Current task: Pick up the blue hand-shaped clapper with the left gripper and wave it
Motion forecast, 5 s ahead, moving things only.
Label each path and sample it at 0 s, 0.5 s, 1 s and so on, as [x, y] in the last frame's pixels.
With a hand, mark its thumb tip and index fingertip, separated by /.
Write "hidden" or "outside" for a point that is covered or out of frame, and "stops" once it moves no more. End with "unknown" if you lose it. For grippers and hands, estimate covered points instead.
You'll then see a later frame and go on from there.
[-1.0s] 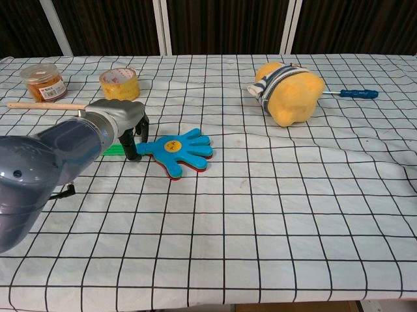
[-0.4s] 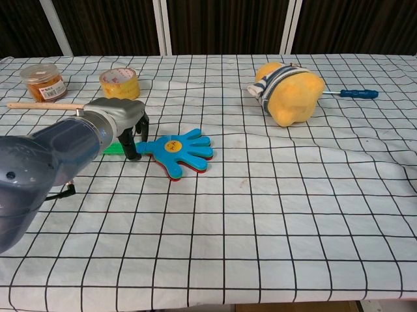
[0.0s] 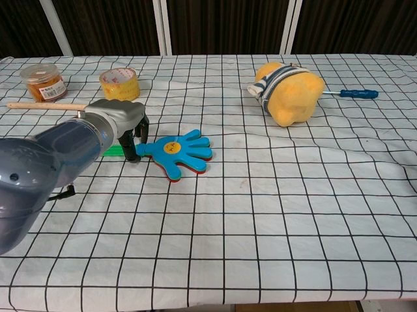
blue hand-shaped clapper: [160, 153] [160, 152] [164, 146] [172, 141] [169, 123] [167, 105] [167, 103] [161, 107] [153, 114] [153, 66] [141, 0]
left robot hand: [136, 160]/[144, 143] [137, 159]/[145, 142] [143, 156]/[149, 138] [151, 151]/[157, 132] [150, 134]/[155, 115] [147, 118]/[150, 98] [140, 109]/[146, 89] [135, 112]/[141, 92] [127, 119]/[134, 99] [129, 75]/[133, 57] [100, 5]/[104, 0]

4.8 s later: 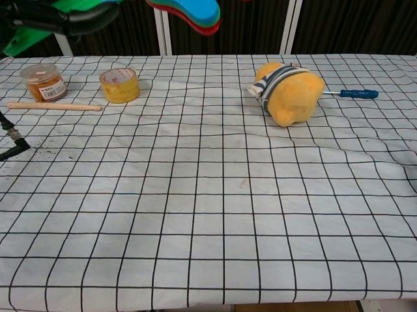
blue hand-shaped clapper: [153, 0] [124, 0] [98, 27] [110, 12] [113, 15] hidden [127, 0] [105, 41] hidden [137, 0] [126, 83]
left robot hand: [116, 8]/[119, 0] [75, 0]/[81, 0] [76, 44]/[70, 19] [77, 19]/[75, 9] [77, 20]/[77, 12] outside [83, 2]/[83, 0] [78, 51]/[76, 34] outside [88, 0]/[88, 0] [105, 88]/[109, 70]

